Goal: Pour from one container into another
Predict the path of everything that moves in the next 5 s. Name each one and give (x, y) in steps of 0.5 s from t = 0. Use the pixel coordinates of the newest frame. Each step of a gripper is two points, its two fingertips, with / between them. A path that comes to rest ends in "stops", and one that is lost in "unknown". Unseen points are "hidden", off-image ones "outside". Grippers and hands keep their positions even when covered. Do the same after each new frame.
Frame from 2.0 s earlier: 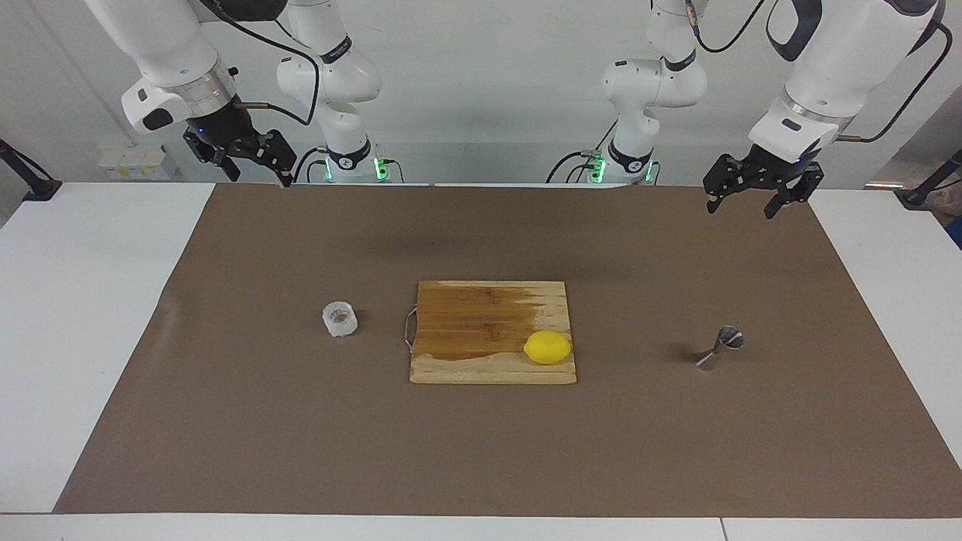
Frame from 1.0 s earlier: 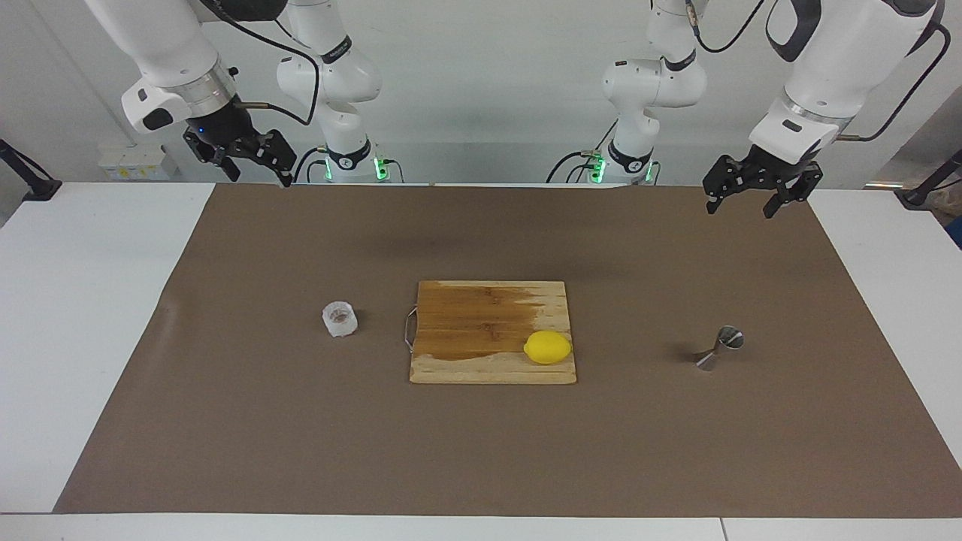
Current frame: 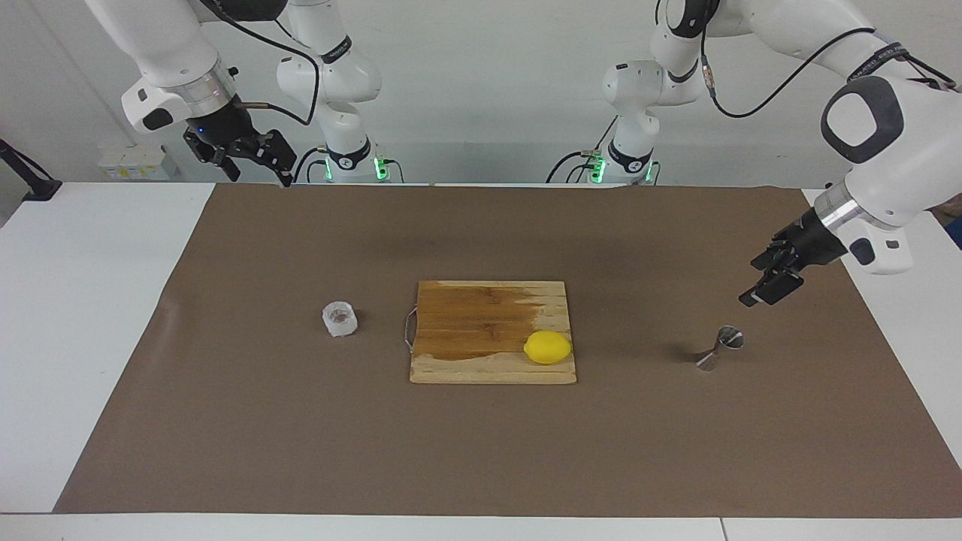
metal jigger: (720, 349) (720, 349) (720, 349) (720, 349) (720, 349) (720, 348) (718, 342) (691, 331) (627, 318) (523, 308) (505, 312)
robot's left gripper: (748, 298)/(759, 265) (777, 341)/(765, 298) (785, 383)/(761, 339) (750, 382)/(726, 342) (736, 369)/(711, 331) (723, 359)/(714, 346) (725, 352)/(718, 342) (663, 339)/(657, 330) (572, 325)/(565, 316) (527, 319)/(520, 311) (508, 324)/(501, 316)

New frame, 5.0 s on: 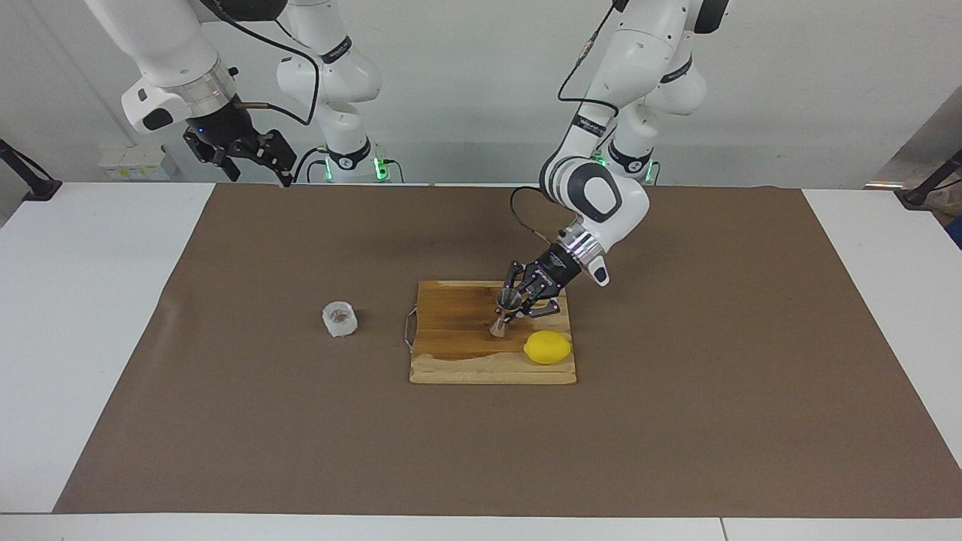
robot's left gripper: (507, 324)/(500, 317) (498, 327)/(489, 316) (527, 330)/(497, 301) (521, 315)/(490, 286) (494, 296)/(474, 271) (481, 288)/(484, 273) (540, 283)/(561, 274) (620, 262)/(658, 258) (702, 237)/(749, 236) (738, 207)/(792, 207) (726, 201)/(780, 203)
robot's right gripper: (238, 177)/(287, 182) (238, 177)/(287, 182) (238, 177)/(287, 182) (238, 177)/(287, 182) (238, 177)/(287, 182) (239, 176)/(288, 181) (231, 167)/(284, 164) (203, 192)/(251, 166) (237, 236)/(270, 199) (275, 320)/(296, 281) (320, 344)/(333, 306)

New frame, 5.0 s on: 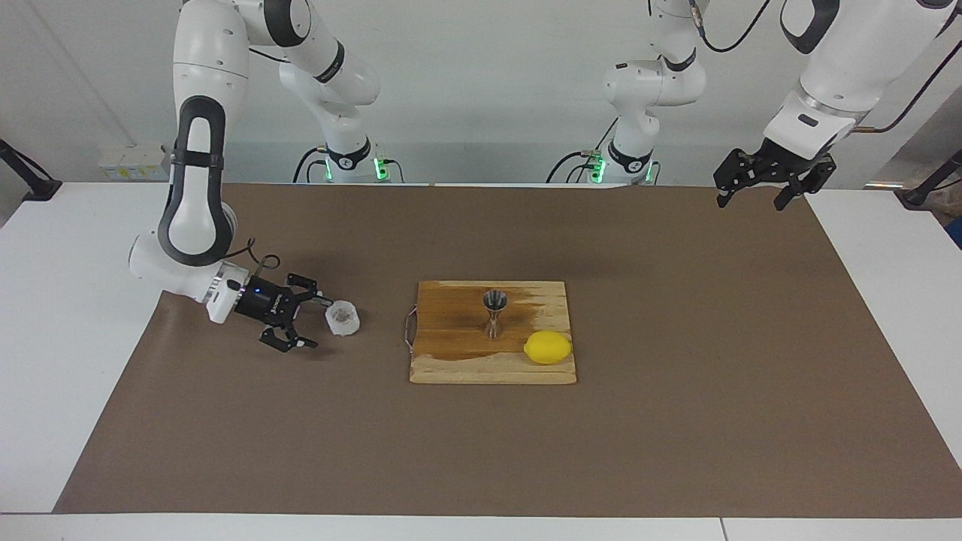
small clear glass: (343, 319) (343, 317) (343, 317) (343, 316) (367, 319) (389, 314) (441, 296) (467, 285) (470, 284) (468, 288) (470, 295)
robot's right gripper: (317, 346)/(331, 308) (332, 332)/(341, 293) (343, 335)/(352, 298) (348, 332)/(354, 312) (367, 335)/(372, 315) (404, 326)/(410, 304) (444, 312)/(449, 290) (462, 302)/(465, 281) (465, 300)/(465, 280) (469, 305)/(468, 286) (472, 307)/(471, 287)

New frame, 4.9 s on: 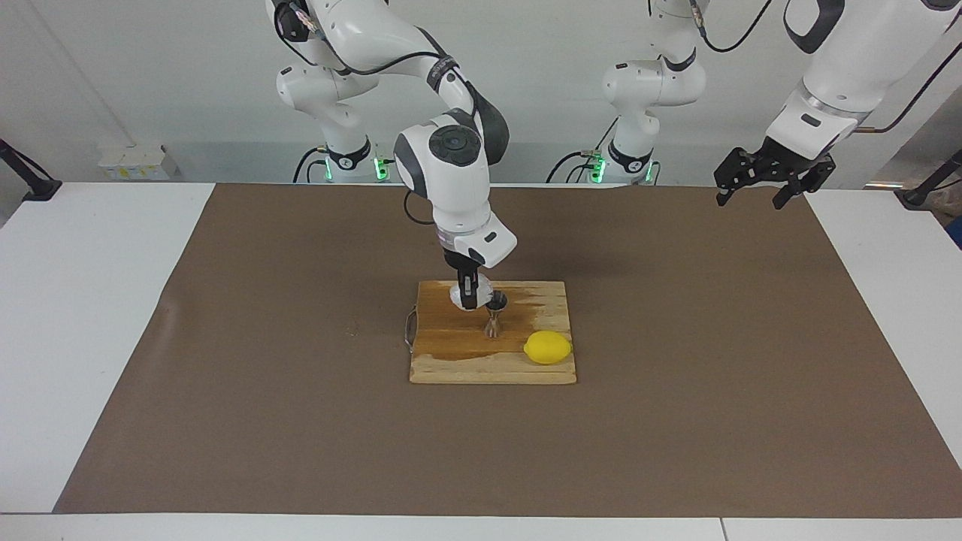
small clear glass: (471, 295) (470, 295) (475, 293) (470, 285) (393, 296) (347, 300) (342, 306) (339, 310) stops
robot's right gripper: (472, 306)/(471, 287) (470, 308)/(470, 288) (477, 308)/(477, 288) (459, 300)/(459, 279) (394, 313)/(394, 293) (352, 315)/(352, 298) (350, 318)/(348, 302) (345, 321)/(342, 301) (331, 317)/(325, 286) (296, 287)/(304, 247) (300, 283)/(332, 249)

